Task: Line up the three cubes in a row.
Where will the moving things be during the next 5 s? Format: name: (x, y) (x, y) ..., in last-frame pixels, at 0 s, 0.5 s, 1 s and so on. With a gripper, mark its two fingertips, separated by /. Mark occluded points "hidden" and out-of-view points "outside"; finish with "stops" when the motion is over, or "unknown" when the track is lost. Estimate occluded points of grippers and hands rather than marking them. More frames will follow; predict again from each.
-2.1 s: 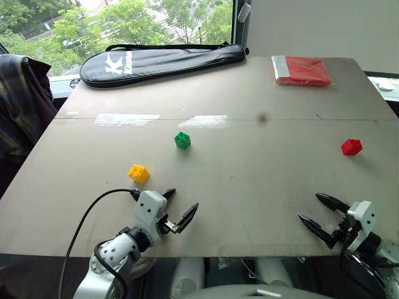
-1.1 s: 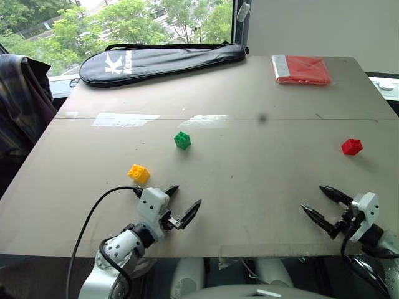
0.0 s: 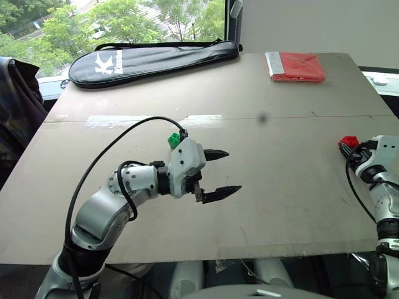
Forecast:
red cube: (348, 145) (324, 157) (289, 169) (288, 167) (288, 167) (289, 167) (289, 168) (290, 168) stops
green cube: (176, 141) (176, 141) (176, 141) (175, 140) (176, 140) (178, 140) (180, 139) (198, 139) (246, 161) (264, 171) (264, 173)
left gripper: (229, 154)/(242, 186) (223, 160)/(235, 191) (217, 166)/(225, 197) (216, 165)/(224, 196) (198, 153)/(211, 177) (181, 142)/(198, 158) (180, 133)/(197, 144) (202, 135)/(210, 143) (254, 159)/(257, 172) (269, 169)/(272, 183) (270, 169)/(272, 183)
right gripper: (339, 144)/(355, 143) (314, 156)/(331, 155) (278, 169)/(297, 167) (272, 168)/(301, 166) (274, 176)/(299, 165) (276, 184)/(297, 164) (274, 187)/(294, 165) (276, 190)/(297, 167) (283, 195)/(305, 176) (287, 200)/(312, 183) (289, 199)/(314, 183)

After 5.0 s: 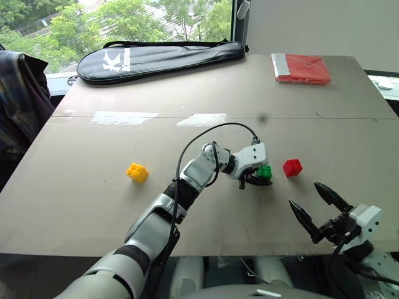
yellow cube: (137, 173) hidden hidden (139, 171) (140, 171) (147, 171) (190, 167) (227, 170) stops
left gripper: (270, 169)/(272, 183) (253, 151)/(259, 174) (232, 131)/(241, 159) (155, 159)/(176, 172) (125, 169)/(150, 175) (144, 164)/(164, 169) (194, 163)/(204, 170) (235, 168)/(236, 180) (231, 165)/(234, 181) (227, 162)/(232, 183) (223, 161)/(230, 184)
right gripper: (289, 199)/(314, 183) (286, 197)/(310, 178) (284, 194)/(305, 172) (280, 207)/(294, 178) (277, 218)/(286, 183) (273, 220)/(282, 184) (275, 215)/(288, 184) (278, 214)/(295, 186) (279, 212)/(297, 186) (280, 210)/(299, 186) (282, 201)/(302, 182)

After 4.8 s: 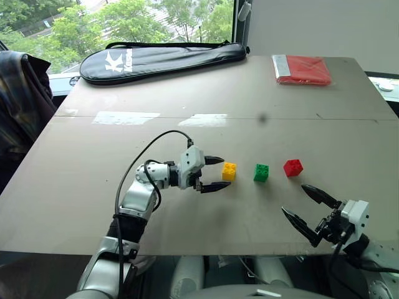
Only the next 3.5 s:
left gripper: (224, 160)/(231, 183) (221, 162)/(228, 186) (218, 164)/(226, 190) (219, 164)/(225, 191) (220, 166)/(226, 195) (212, 166)/(220, 193) (199, 162)/(211, 185) (186, 159)/(202, 178)
right gripper: (281, 207)/(301, 185) (284, 191)/(302, 178) (286, 176)/(304, 170) (285, 172)/(302, 170) (282, 172)/(299, 170) (280, 175)/(299, 171) (279, 180)/(301, 172) (277, 186)/(304, 173)

